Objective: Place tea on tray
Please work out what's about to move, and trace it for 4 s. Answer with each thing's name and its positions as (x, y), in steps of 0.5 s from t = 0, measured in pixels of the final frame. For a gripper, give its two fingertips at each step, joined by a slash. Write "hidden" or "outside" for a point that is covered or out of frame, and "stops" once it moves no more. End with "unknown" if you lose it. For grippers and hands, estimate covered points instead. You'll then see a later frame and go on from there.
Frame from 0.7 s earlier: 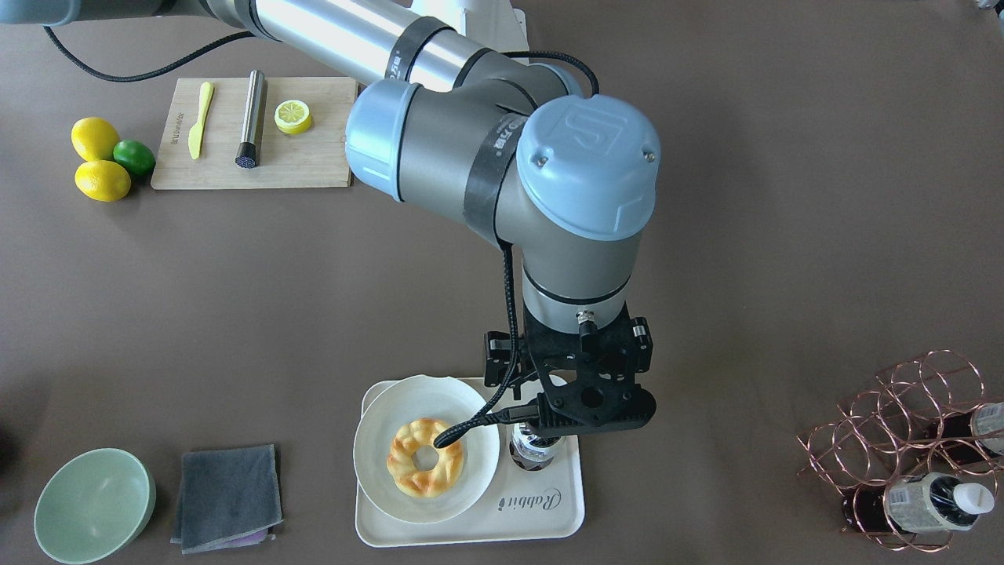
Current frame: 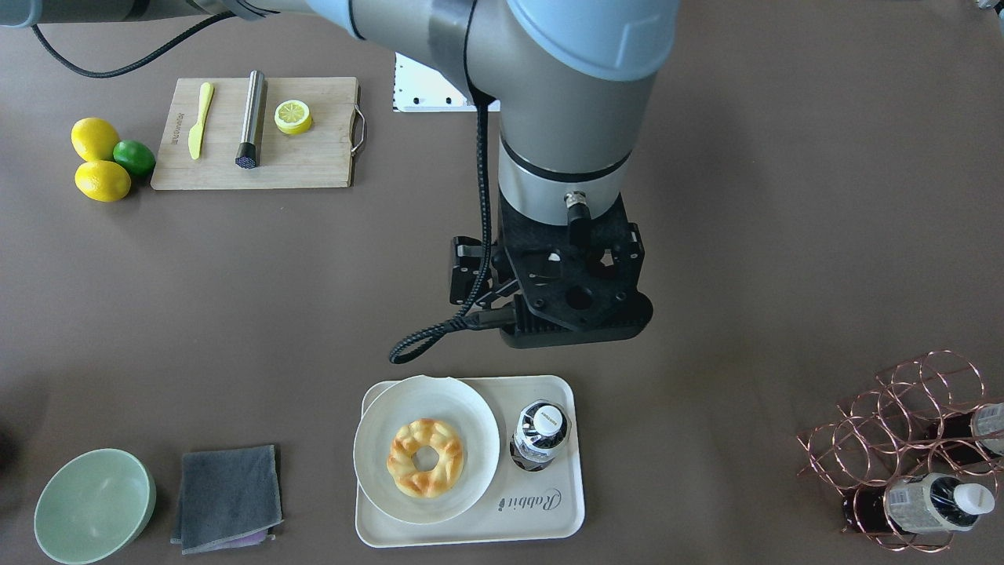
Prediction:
robot's right gripper: (497, 287)/(398, 296) (221, 251)/(115, 262) outside outside outside outside outside outside outside

